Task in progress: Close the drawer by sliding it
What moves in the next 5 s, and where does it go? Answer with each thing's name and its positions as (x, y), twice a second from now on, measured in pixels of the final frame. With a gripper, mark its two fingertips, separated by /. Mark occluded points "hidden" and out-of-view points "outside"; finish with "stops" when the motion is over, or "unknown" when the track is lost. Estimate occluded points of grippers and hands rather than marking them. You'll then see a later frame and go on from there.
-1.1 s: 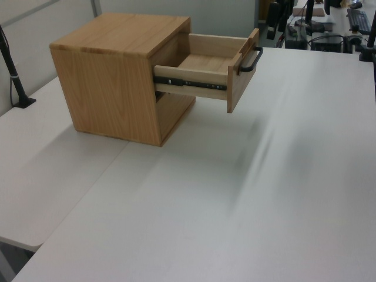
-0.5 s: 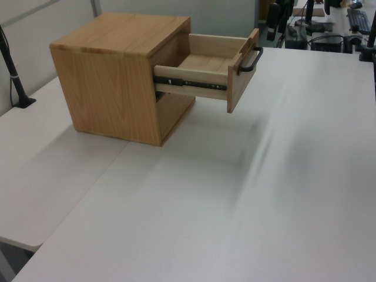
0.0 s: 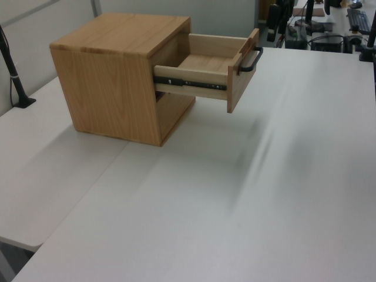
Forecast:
wooden drawer with black handle: (209, 68) (209, 68) (209, 68) (208, 68) (206, 68) (193, 66) (172, 64) (155, 62) (146, 61) (140, 61) (140, 61)
gripper: (281, 34)/(270, 42) (280, 35)/(272, 43) (286, 40)/(281, 48) (282, 60)/(282, 61) (258, 72)/(258, 73) (244, 64)/(244, 64) (223, 59)/(223, 59) (205, 57)/(205, 57) (190, 52)/(190, 52) (183, 51)/(183, 51) (190, 43)/(190, 43)

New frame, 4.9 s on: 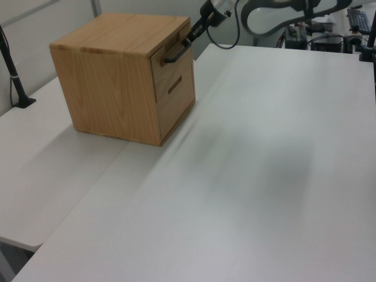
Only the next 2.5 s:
gripper: (184, 44)/(184, 44) (228, 47)/(228, 47) (265, 41)/(265, 41) (285, 39)/(285, 39) (289, 33)/(285, 37) (291, 26)/(282, 35)

